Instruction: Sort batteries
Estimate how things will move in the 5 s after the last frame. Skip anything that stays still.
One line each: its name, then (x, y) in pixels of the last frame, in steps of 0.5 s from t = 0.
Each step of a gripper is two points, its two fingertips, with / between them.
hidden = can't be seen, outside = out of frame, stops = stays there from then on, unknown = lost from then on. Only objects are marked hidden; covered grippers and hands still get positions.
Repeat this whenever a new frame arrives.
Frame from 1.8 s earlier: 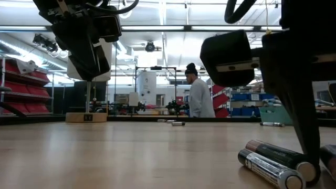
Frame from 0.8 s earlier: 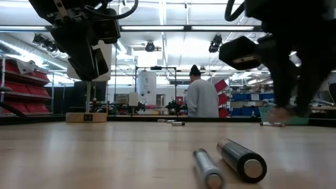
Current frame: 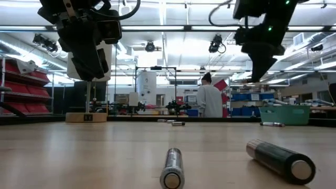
black and copper AA battery: (281, 161) (297, 162) (292, 162) (291, 162) (291, 162) (291, 162) (291, 162) (290, 161) (287, 158) (285, 156) (252, 122)
black and copper AA battery: (252, 81) (271, 87) hidden hidden hidden hidden hidden hidden hidden hidden hidden
robot's left gripper: (101, 78)/(98, 71) (104, 79)/(102, 73) (107, 81)/(106, 75) (106, 82)/(105, 76) (107, 82)/(105, 77) (101, 83)/(97, 78) (97, 86)/(94, 81) (99, 86)/(96, 81) stops
robot's right gripper: (255, 82)/(256, 82) (272, 87)/(274, 87) (278, 89)/(284, 88) (249, 88)/(255, 90) (217, 62)/(221, 68) (206, 50)/(198, 59) (260, 92)/(228, 92) (309, 115)/(265, 108) (314, 165)/(265, 152) (279, 160)/(269, 159) (259, 111)/(254, 111)

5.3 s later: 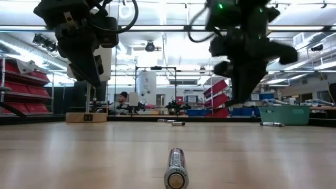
black and copper AA battery: (233, 102) (259, 88) (277, 88) hidden hidden hidden hidden hidden hidden hidden hidden
robot's left gripper: (97, 87)/(96, 82) (98, 88)/(97, 83) (91, 91)/(92, 86) (38, 101)/(38, 100) (10, 80)/(6, 77) outside outside outside outside outside outside
robot's right gripper: (240, 102)/(238, 103) (262, 90)/(263, 89) (280, 93)/(284, 92) (263, 95)/(270, 94) (221, 76)/(226, 80) (222, 86)/(227, 91) (227, 94)/(232, 100) stops

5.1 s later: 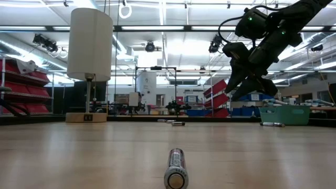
dark cylindrical battery: hidden hidden hidden hidden (27, 98) (138, 56) (178, 50) (190, 59) (201, 70) (211, 80) hidden
robot's left gripper: outside outside outside outside (3, 106)/(5, 106) (159, 52)/(161, 48) (179, 49)/(181, 46) (183, 52)/(184, 48) (181, 54)/(183, 49) (182, 45)/(184, 34) (173, 65)/(175, 55)
robot's right gripper: (226, 93)/(232, 98) (226, 93)/(232, 98) (226, 93)/(231, 98) (226, 93)/(231, 98) (228, 90)/(233, 96) (201, 36)/(203, 47) (192, 44)/(195, 56) (178, 50)/(181, 63) (175, 51)/(175, 54) (196, 76)/(198, 78) (251, 95)/(254, 96)

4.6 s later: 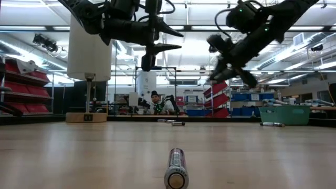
robot's left gripper: (182, 47)/(184, 36) (170, 69)/(173, 59) (165, 79)/(169, 70) (158, 88)/(165, 83) (163, 107)/(168, 105) (163, 110)/(168, 112) (160, 116)/(164, 117) (159, 110)/(161, 114) (162, 113)/(164, 117) (163, 115)/(164, 118) (164, 120)/(166, 122)
robot's right gripper: (209, 82)/(211, 83) (255, 96)/(257, 97) (272, 99)/(279, 100) (247, 89)/(256, 93) (235, 80)/(243, 85) (235, 79)/(243, 84) (233, 78)/(240, 83) (231, 76)/(238, 81) (230, 76)/(238, 81) (229, 74)/(236, 80) (225, 70)/(232, 77)

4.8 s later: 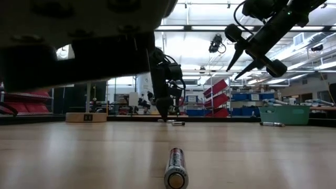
small silver battery: (162, 121) (167, 113) (171, 106) (175, 98) (205, 78) (202, 120) (183, 123) stops
silver AAA battery: (277, 124) (277, 124) (277, 124) (277, 124) (277, 124) (277, 124) (277, 124) (277, 124) (276, 124) (306, 110) hidden
robot's left gripper: (164, 118)/(165, 121) (162, 121)/(163, 123) (159, 123)/(159, 123) (180, 98)/(181, 98) (216, 62)/(217, 61) (222, 58)/(222, 58) (190, 86)/(190, 86) (177, 92)/(177, 92) (167, 74)/(167, 74) (166, 67)/(166, 67) (166, 67)/(166, 67)
robot's right gripper: (226, 72)/(233, 78) (224, 69)/(231, 76) (224, 69)/(231, 76) (220, 73)/(227, 80) (213, 73)/(220, 79) (206, 63)/(210, 68) (254, 102)/(259, 103) (278, 114)/(283, 114) (279, 129)/(282, 128) (306, 114)/(306, 114) outside

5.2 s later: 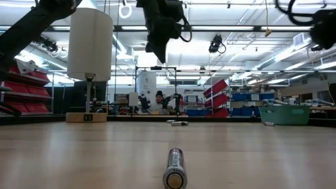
small silver-white battery: (269, 124) (277, 124) (284, 124) (286, 124) (286, 124) (286, 124) (283, 124) (282, 124) (278, 117) (282, 107) (301, 97)
robot's left gripper: (163, 63)/(163, 63) (153, 63)/(154, 63) (121, 70)/(121, 70) (128, 67)/(129, 66) (126, 66)/(126, 66) (117, 67)/(117, 66) (116, 67)/(117, 67) (119, 67)/(120, 67) (119, 67)/(120, 67) (126, 66)/(126, 66) (131, 67)/(131, 66)
robot's right gripper: outside outside outside (306, 88)/(317, 88) (286, 113)/(294, 110) (287, 125)/(295, 122) (285, 127)/(289, 125) (287, 126)/(287, 126) (284, 120)/(284, 120) (282, 109)/(282, 109) (299, 98)/(300, 98)

